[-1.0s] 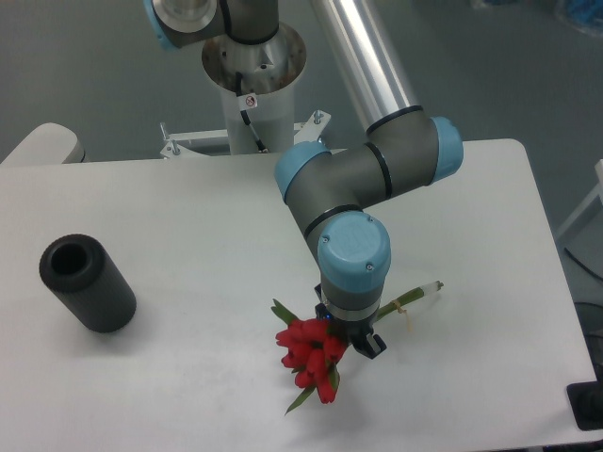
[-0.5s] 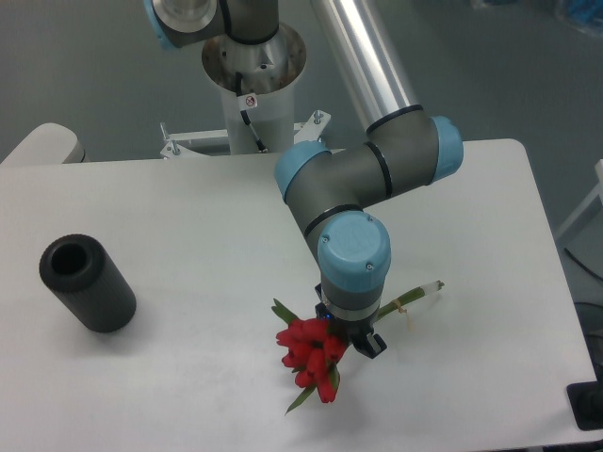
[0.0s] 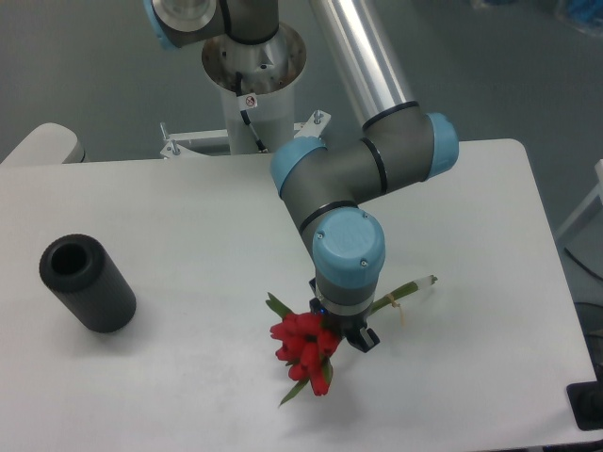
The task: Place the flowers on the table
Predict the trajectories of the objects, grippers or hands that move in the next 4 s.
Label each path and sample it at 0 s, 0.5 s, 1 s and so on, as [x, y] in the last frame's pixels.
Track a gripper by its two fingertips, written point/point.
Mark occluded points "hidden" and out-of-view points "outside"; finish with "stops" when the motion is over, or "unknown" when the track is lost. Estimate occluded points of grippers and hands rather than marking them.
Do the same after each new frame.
bouquet of red tulips: [334, 332] [295, 330] [251, 337] [230, 344] [229, 351] stops
gripper: [348, 335]/[340, 326] [309, 330]/[302, 320] [261, 340]/[253, 330] [242, 347]/[228, 332] [251, 363]/[218, 324] [268, 363]/[238, 321] [319, 359]/[289, 315] [358, 356]/[332, 309] [379, 353]/[355, 306]

